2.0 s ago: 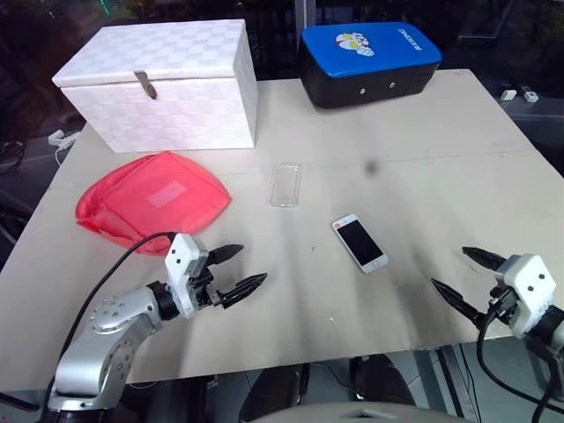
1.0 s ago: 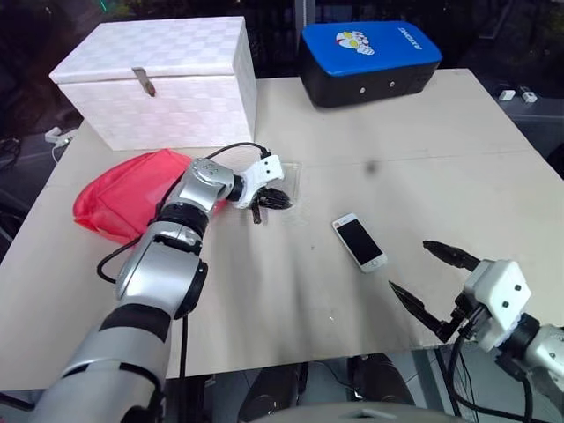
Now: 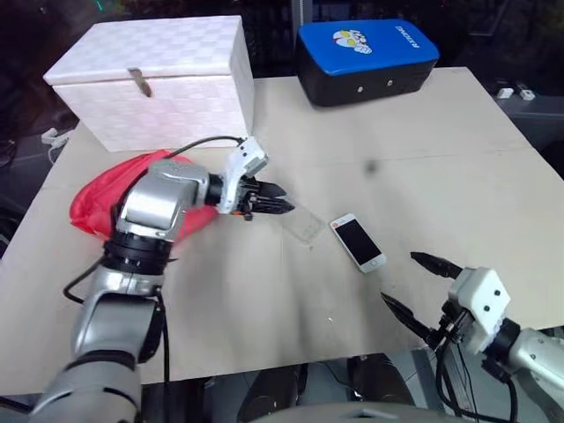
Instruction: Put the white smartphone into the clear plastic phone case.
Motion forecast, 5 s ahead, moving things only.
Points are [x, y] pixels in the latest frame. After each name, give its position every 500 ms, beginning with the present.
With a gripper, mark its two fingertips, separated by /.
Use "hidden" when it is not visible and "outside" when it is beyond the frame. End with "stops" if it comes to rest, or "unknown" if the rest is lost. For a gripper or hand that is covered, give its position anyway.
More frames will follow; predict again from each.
clear plastic phone case: [298, 219] [301, 219] [279, 240] [293, 253] [294, 253] [296, 256] [296, 256] [296, 256] [296, 256] [294, 257] [292, 257]
white smartphone: [358, 242] [360, 242] [355, 241] [358, 242] [359, 243] [362, 244] [363, 244] [364, 246] [364, 247] [333, 250] [305, 253]
left gripper: [286, 194]/[295, 208] [300, 224]/[295, 238] [283, 248]/[285, 254] [308, 250]/[310, 264] [277, 235]/[288, 276] [251, 240]/[265, 282] [231, 245]/[247, 282] [228, 249]/[242, 289] [225, 253]/[237, 297] [221, 256]/[236, 298] [219, 259]/[235, 300]
right gripper: [410, 254]/[381, 292] [419, 260]/[386, 300] [408, 245]/[374, 278] [385, 232]/[354, 256] [375, 242]/[349, 259] [369, 241]/[350, 255] [337, 226]/[333, 235] [357, 234]/[345, 249] [373, 240]/[354, 259] [338, 237]/[333, 264] [308, 234]/[313, 269]

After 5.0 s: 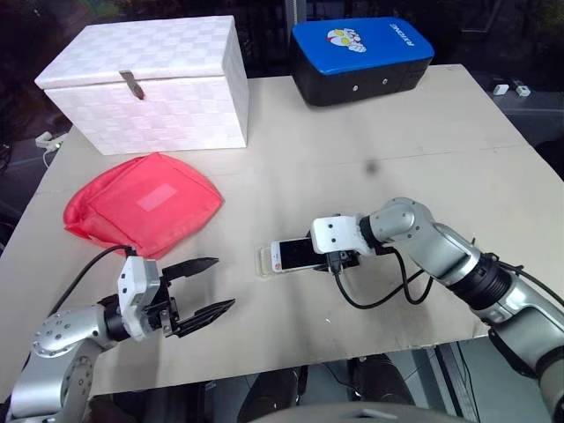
white smartphone: [305, 253] [302, 254] [300, 254] [297, 255] [297, 255] [297, 255] [298, 255] [292, 255] stops
left gripper: [219, 259]/[235, 300] [222, 258]/[238, 298] [224, 257]/[240, 297] [223, 256]/[241, 294] [234, 265]/[236, 271] [252, 264]/[255, 271] [257, 261]/[258, 265] [256, 261]/[257, 265] [255, 259]/[256, 263] [262, 247]/[263, 251] [276, 251]/[277, 255]
right gripper: [308, 234]/[313, 269] [303, 230]/[307, 262] [298, 225]/[301, 255] [286, 229]/[290, 244] [271, 257]/[271, 262] [294, 229]/[295, 234] [326, 244]/[325, 247] [325, 249]/[325, 252] [322, 245]/[322, 248] [330, 235]/[331, 238] [310, 244]/[310, 247]

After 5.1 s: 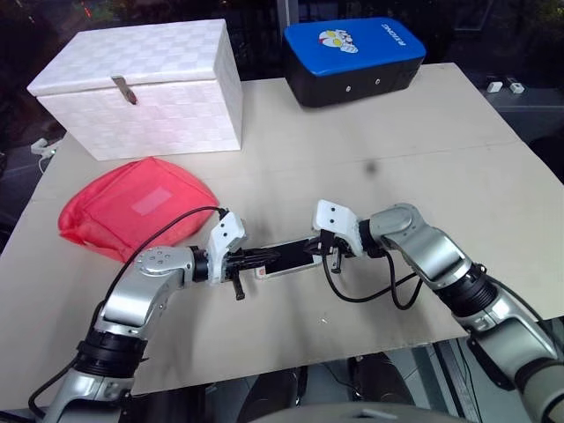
left gripper: [279, 253]/[280, 256] [277, 260]/[278, 263] [274, 267]/[275, 270] [275, 269]/[276, 273] [275, 271]/[276, 274] [275, 271]/[276, 274] [275, 271]/[276, 275] [275, 271]/[276, 275] [274, 269]/[275, 273] [274, 260]/[275, 263] [276, 257]/[277, 261]
right gripper: [304, 247]/[304, 250] [305, 249]/[305, 253] [305, 252]/[305, 256] [306, 255]/[306, 258] [304, 256]/[304, 259] [303, 257]/[303, 261] [302, 258]/[302, 262] [302, 258]/[302, 262] [304, 256]/[305, 259] [314, 246]/[315, 249] [318, 253]/[319, 256]

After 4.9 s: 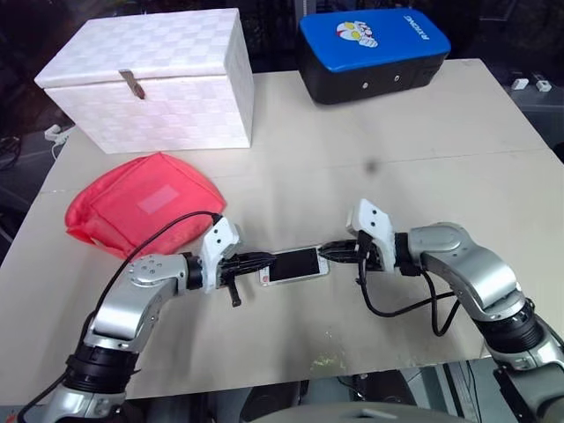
left gripper: [276, 256]/[277, 259] [277, 263]/[278, 267] [275, 266]/[276, 270] [264, 261]/[265, 265] [252, 252]/[253, 256] [255, 253]/[255, 256] [257, 253]/[258, 257] [259, 256]/[260, 260] [258, 259]/[259, 263] [255, 257]/[256, 261] [253, 248]/[254, 252]
right gripper: [318, 249]/[319, 253] [318, 262]/[319, 266] [316, 261]/[316, 264] [312, 255]/[312, 259] [316, 237]/[318, 242] [322, 239]/[324, 243] [328, 240]/[330, 244] [329, 244]/[329, 248] [325, 246]/[325, 250] [326, 246]/[326, 250] [332, 235]/[333, 239]

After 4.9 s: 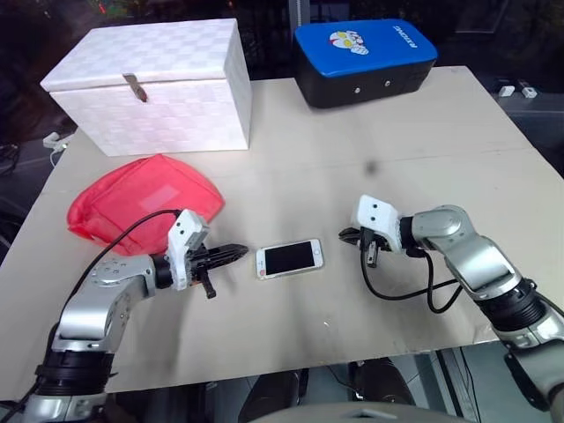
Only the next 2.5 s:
left gripper: [248, 247]/[248, 250] [277, 255]/[278, 258] [276, 259]/[277, 263] [276, 260]/[277, 264] [278, 262]/[279, 266] [279, 263]/[279, 268]
right gripper: [338, 234]/[339, 237] [306, 243]/[306, 247] [308, 248]/[308, 251] [310, 257]/[311, 261] stops

